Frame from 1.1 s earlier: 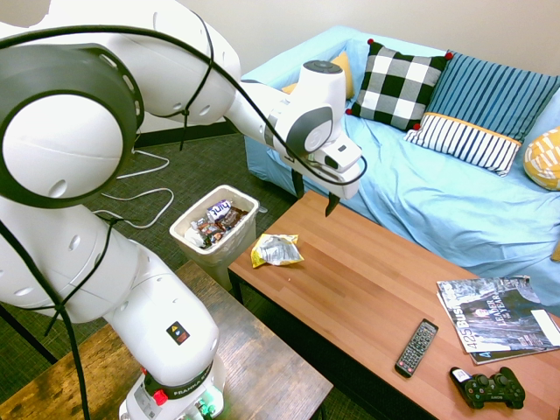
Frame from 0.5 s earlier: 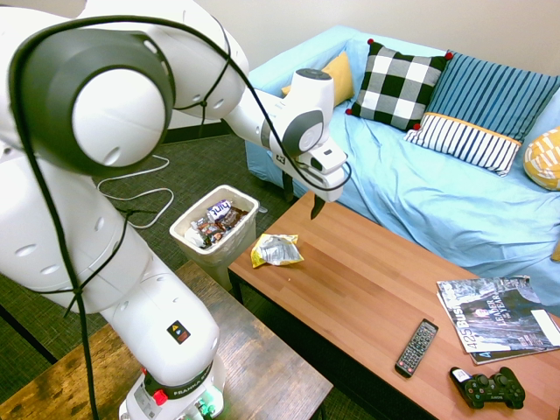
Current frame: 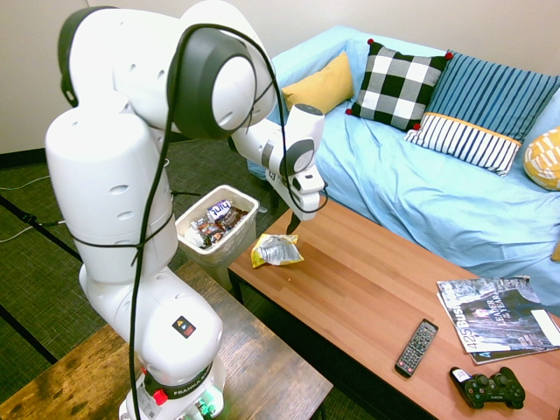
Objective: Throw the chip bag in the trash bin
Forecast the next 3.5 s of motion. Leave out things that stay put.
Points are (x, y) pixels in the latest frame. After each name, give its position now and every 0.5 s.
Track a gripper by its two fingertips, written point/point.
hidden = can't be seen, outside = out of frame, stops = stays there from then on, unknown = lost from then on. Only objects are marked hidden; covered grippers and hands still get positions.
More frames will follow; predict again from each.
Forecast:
yellow and silver chip bag: (277, 250) (277, 250) (277, 249) (284, 250) (284, 241) (277, 224) (242, 189) (213, 186)
gripper: (289, 231)/(276, 213) (291, 243)/(280, 226) (289, 248)/(279, 232) (287, 248)/(279, 235) (286, 243)/(282, 236) (281, 218)/(280, 217) (237, 175)/(237, 175) (207, 183)/(207, 183)

